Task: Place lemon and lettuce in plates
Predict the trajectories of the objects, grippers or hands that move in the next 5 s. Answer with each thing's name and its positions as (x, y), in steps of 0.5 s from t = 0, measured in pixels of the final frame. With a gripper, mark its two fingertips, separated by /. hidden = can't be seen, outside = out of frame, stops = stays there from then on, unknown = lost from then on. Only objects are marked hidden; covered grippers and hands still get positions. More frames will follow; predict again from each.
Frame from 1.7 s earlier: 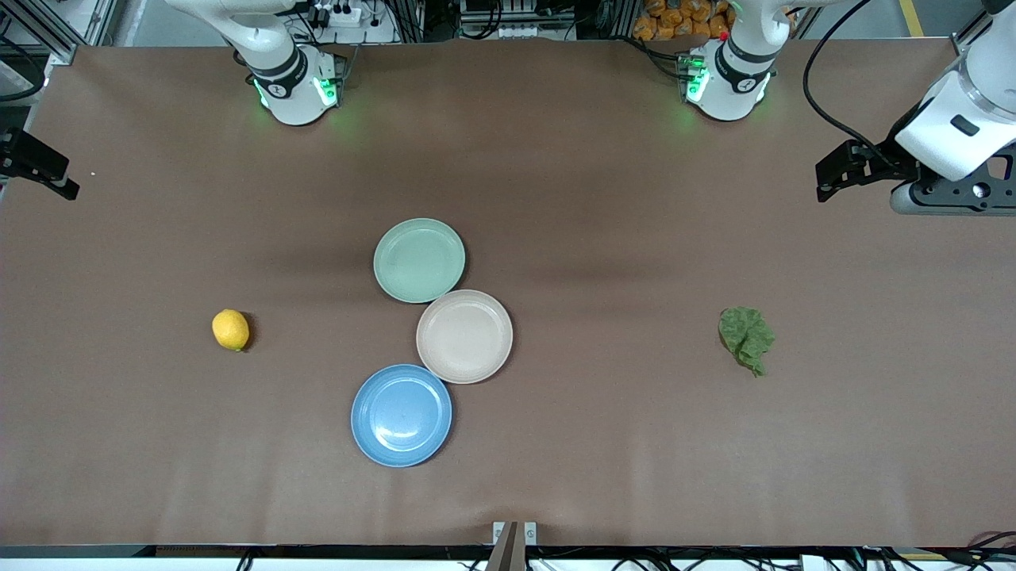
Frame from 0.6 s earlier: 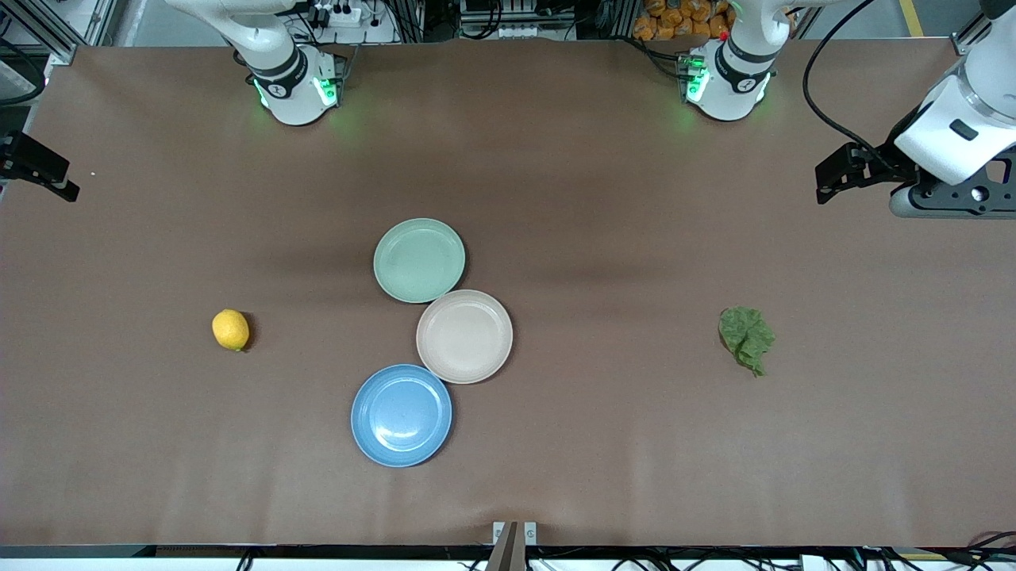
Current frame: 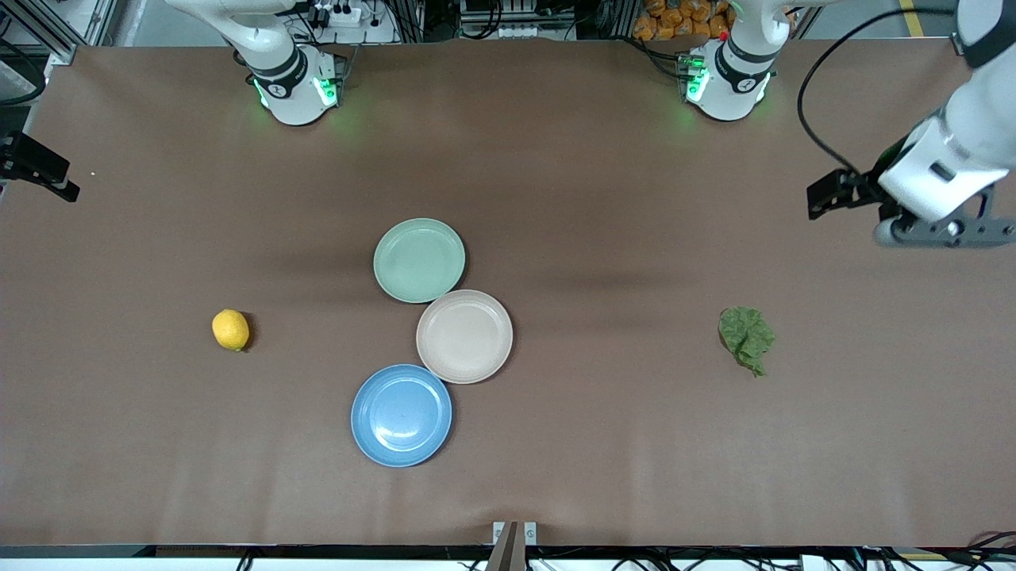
robot's left gripper: (812, 215)/(877, 215) (795, 269)/(854, 268) (780, 301)/(833, 299) (765, 313)/(814, 310) (751, 334)/(796, 330) (737, 343)/(781, 338) (729, 342)/(771, 338) (730, 340)/(765, 336) (744, 341)/(749, 340) (754, 350)/(756, 349) (754, 344)/(756, 343)
robot's right gripper: (3, 196)/(75, 196) (4, 197)/(76, 197) (5, 197)/(76, 197) (43, 225)/(107, 226) (97, 258)/(153, 258) (148, 281)/(198, 281) (185, 300)/(229, 300) (206, 317)/(247, 316) (212, 325)/(252, 324) (220, 333)/(249, 332) (215, 339)/(244, 338)

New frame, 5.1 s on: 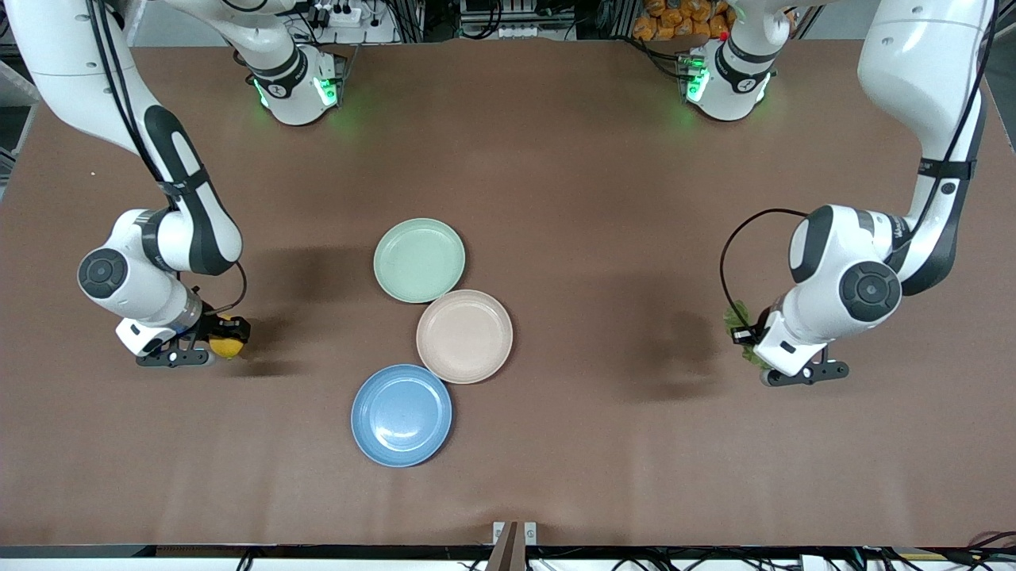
yellow lemon: (225, 338) (243, 349) (331, 353) (371, 374) (400, 393) stops
green lettuce leaf: (749, 335) (706, 322) (645, 309) (589, 312) (536, 314) (503, 317) (482, 319) stops
robot's left gripper: (749, 339)/(751, 339) (706, 328)/(707, 327) (648, 314)/(649, 313) (589, 310)/(591, 309) (540, 321)/(542, 321) (503, 321)/(505, 321) (477, 319)/(480, 318) (463, 326)/(492, 316) (514, 360)/(551, 340) (594, 362)/(634, 341) (689, 367)/(734, 347)
robot's right gripper: (214, 340)/(243, 339) (231, 351)/(262, 348) (322, 354)/(352, 352) (378, 374)/(408, 373) (388, 396)/(418, 395) (381, 403)/(423, 402) (354, 390)/(399, 389) (292, 378)/(341, 373) (208, 355)/(257, 345) (177, 318)/(225, 310) (151, 292)/(200, 285)

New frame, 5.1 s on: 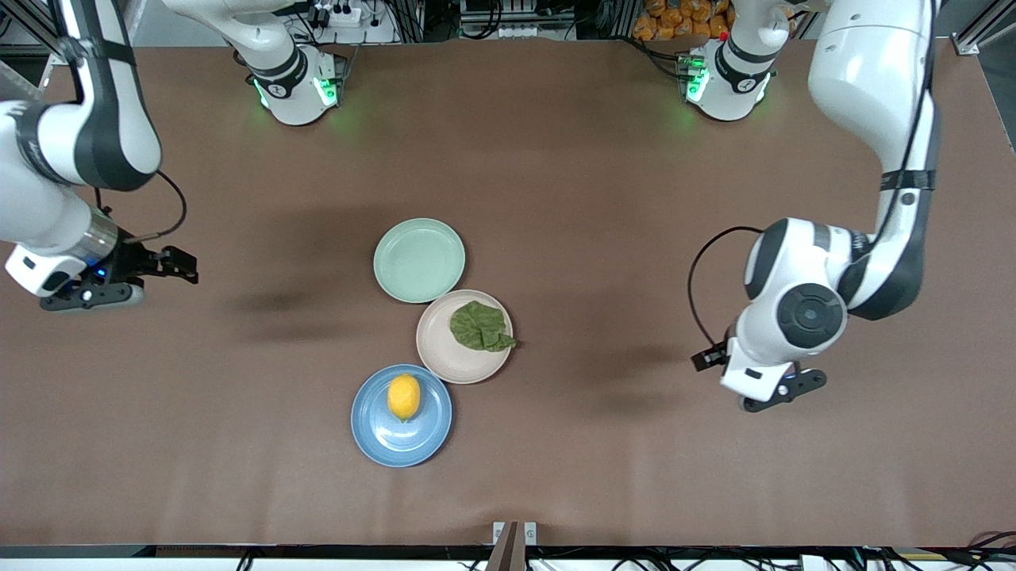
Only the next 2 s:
robot's left gripper: (706, 360)/(751, 341) (731, 326)/(778, 309) (739, 289)/(787, 274) (768, 271)/(817, 254) (820, 275)/(878, 264)
robot's right gripper: (144, 286)/(194, 279) (98, 260)/(155, 252) (53, 238)/(116, 228) (11, 199)/(83, 189) outside/(71, 192)

